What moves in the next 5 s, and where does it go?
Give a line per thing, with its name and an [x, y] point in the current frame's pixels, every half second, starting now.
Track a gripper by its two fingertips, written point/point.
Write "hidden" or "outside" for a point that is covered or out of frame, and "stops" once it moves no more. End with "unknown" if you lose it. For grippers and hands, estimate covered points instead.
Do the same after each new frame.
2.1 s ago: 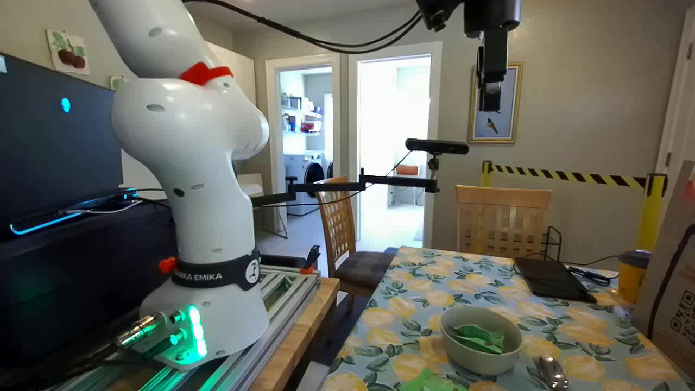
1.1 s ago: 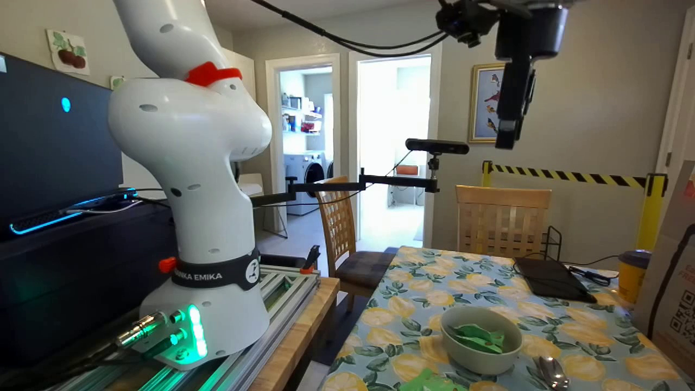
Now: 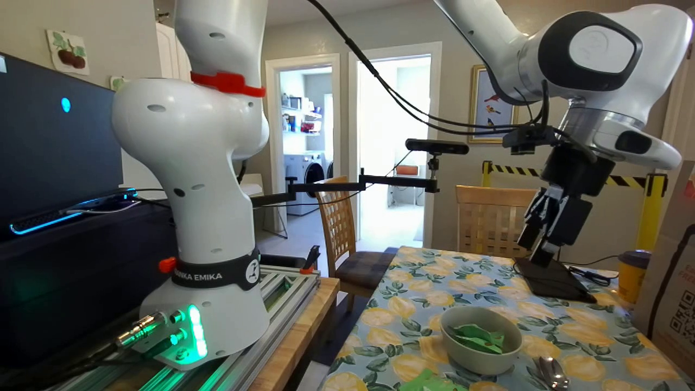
green packet: [478, 336] [478, 336] [478, 336] [478, 336] [478, 336] [478, 336] [479, 336] [476, 337] [475, 335] [476, 325] [479, 311]
gripper: [540, 266]/[525, 249] [522, 287]/[509, 268] [498, 314]/[487, 294] [506, 333]/[493, 311] [506, 334]/[493, 311] [497, 336]/[483, 312] [508, 353]/[487, 328] [506, 349]/[486, 325] [493, 343]/[479, 322] [488, 340]/[483, 333] [493, 310]/[492, 309]

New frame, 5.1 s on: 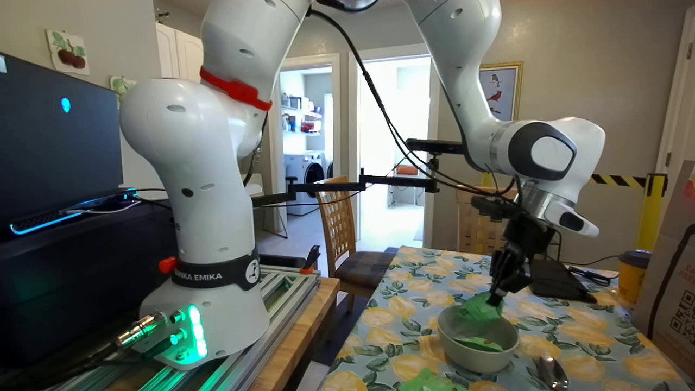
green packet: [479, 310] [482, 300] [487, 332] [498, 384] hidden hidden hidden hidden hidden hidden hidden
gripper: [493, 305]/[493, 305] [500, 290]/[500, 290] [497, 321]/[497, 321] [521, 379]/[522, 370] [546, 381]/[532, 350] [562, 383]/[534, 348] outside/[579, 366] outside/[596, 376] outside/[613, 385] outside outside

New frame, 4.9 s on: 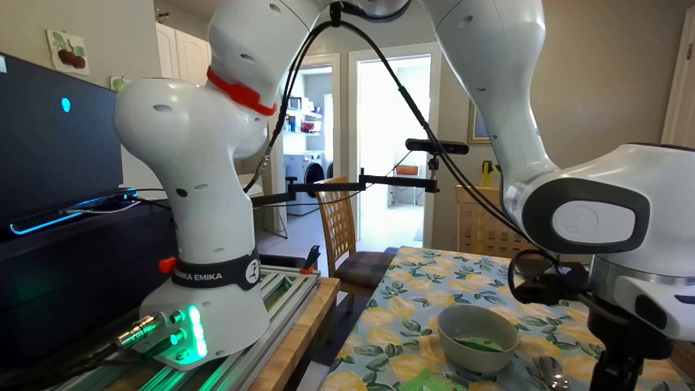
metal spoon: [556, 379] [556, 379] [556, 379] [555, 381] [557, 382] [578, 374] [588, 359] [587, 348] [576, 337] stops
gripper: outside outside outside outside outside outside/[596, 390] [592, 372]/[596, 368] [585, 353]/[589, 350] [569, 342]/[571, 340] stops

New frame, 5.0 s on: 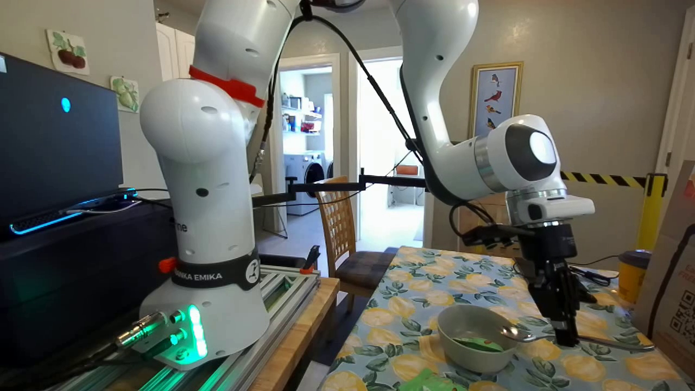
metal spoon: [574, 339] [565, 332] [549, 332] [542, 338] [541, 341] [540, 339] [541, 336] [546, 331] [554, 326] stops
gripper: [570, 344]/[573, 342] [562, 337]/[565, 335] [550, 337]/[553, 336] [541, 342]/[544, 340] [539, 346]/[543, 344] [537, 344]/[540, 342] [539, 339]/[541, 336] [534, 338]/[536, 335] [537, 334]/[539, 331] [559, 328]/[561, 325] [563, 326]/[566, 324]

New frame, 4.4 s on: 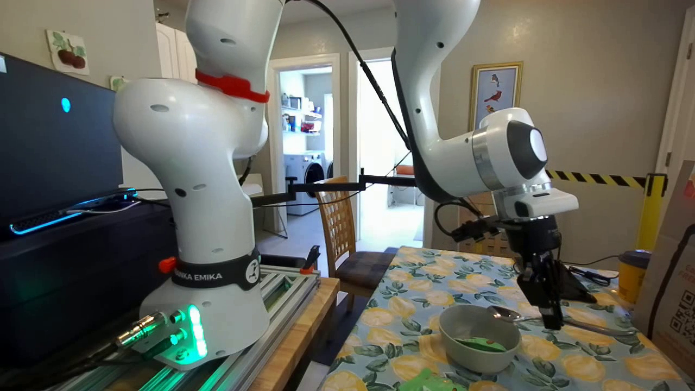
metal spoon: [560, 321] [559, 323] [557, 324] [555, 325] [550, 328] [548, 330] [547, 335] [545, 338] stops
gripper: [555, 328]/[557, 324] [562, 327]/[565, 325] [558, 327]/[562, 326] [552, 332]/[556, 331] [547, 334]/[551, 332] [546, 335]/[550, 334] [547, 340]/[551, 339] [545, 343]/[548, 341] stops

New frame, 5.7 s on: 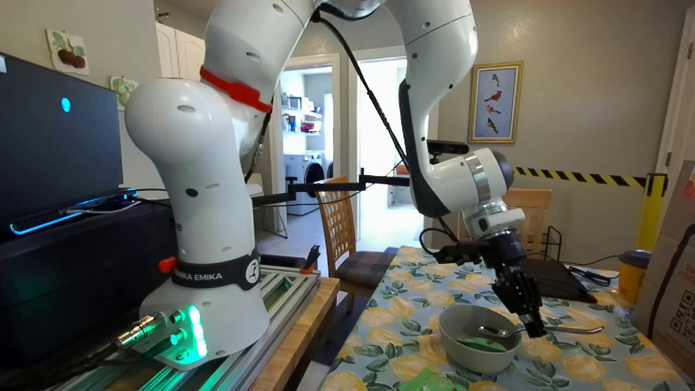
metal spoon: [539, 330] [537, 331] [534, 333] [535, 334] [536, 335] [535, 333] [531, 327] [523, 312] [529, 312] [550, 336] [571, 361]
gripper: [539, 335]/[542, 334] [535, 336]/[538, 336] [531, 339]/[534, 338] [532, 338]/[535, 337] [538, 339]/[540, 338] [538, 339]/[540, 338] [531, 333]/[534, 331] [521, 318]/[523, 316] [522, 304]/[525, 301] [555, 307]/[562, 304] [575, 355]/[584, 352]

